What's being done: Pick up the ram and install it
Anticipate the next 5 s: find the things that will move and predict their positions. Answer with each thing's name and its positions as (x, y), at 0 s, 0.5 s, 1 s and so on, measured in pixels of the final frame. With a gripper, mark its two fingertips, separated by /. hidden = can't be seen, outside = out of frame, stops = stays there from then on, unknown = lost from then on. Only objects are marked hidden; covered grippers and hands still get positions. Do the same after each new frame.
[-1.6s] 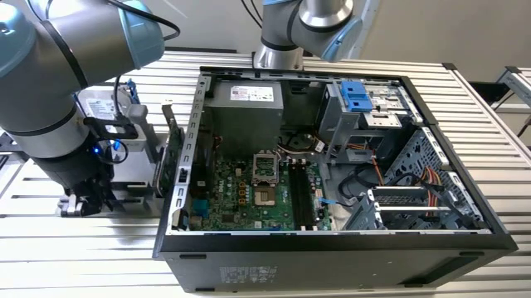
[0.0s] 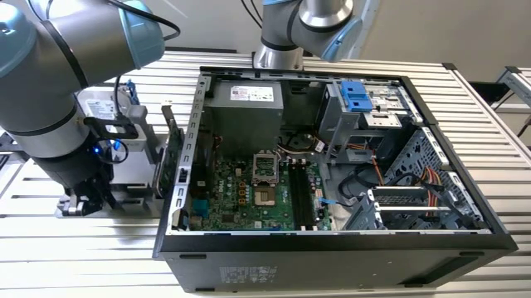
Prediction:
gripper: (114, 182)/(99, 226) (114, 182)/(99, 225) (114, 182)/(99, 225) (110, 206)/(110, 206) stops

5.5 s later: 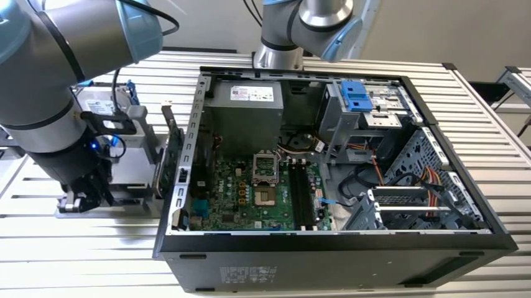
RAM stick: (100, 203) (99, 202) (98, 202) (97, 201) (96, 201) (95, 200) (94, 199) (93, 199) stops

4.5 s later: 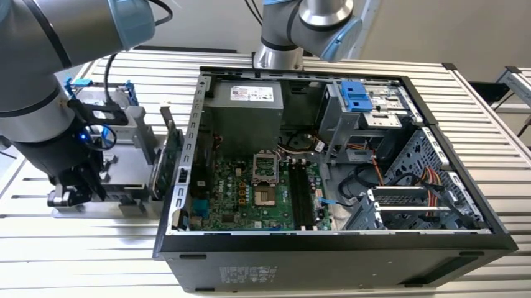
RAM stick: (91, 197) (90, 196) (90, 195) (89, 195) (88, 194) (87, 193) (86, 192) stops

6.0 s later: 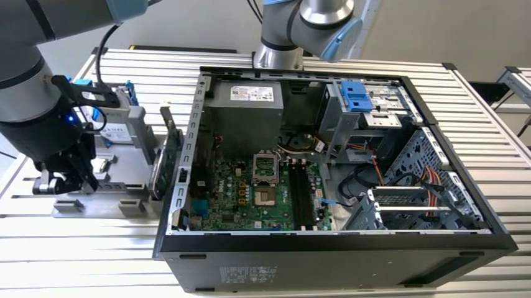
RAM stick: (82, 187) (82, 186) (81, 185) (80, 184) (79, 183) (78, 183) (78, 182) (77, 180) (76, 179) stops
gripper: (92, 188)/(92, 188) (91, 187)/(91, 187) (90, 186)/(90, 186) (89, 185)/(89, 185) (88, 185)/(88, 185) (88, 185)/(88, 185) (87, 183)/(87, 183) (86, 182)/(86, 182) (84, 180)/(84, 180) stops

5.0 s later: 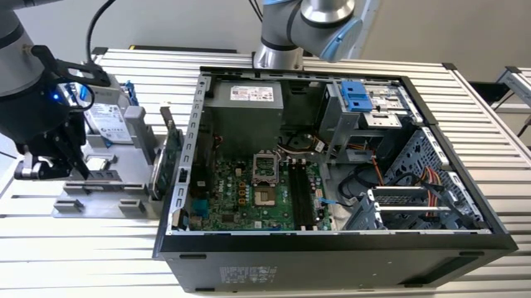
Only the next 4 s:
RAM stick: (74, 175) (72, 174) (71, 173) (70, 172) (70, 171) (69, 170) stops

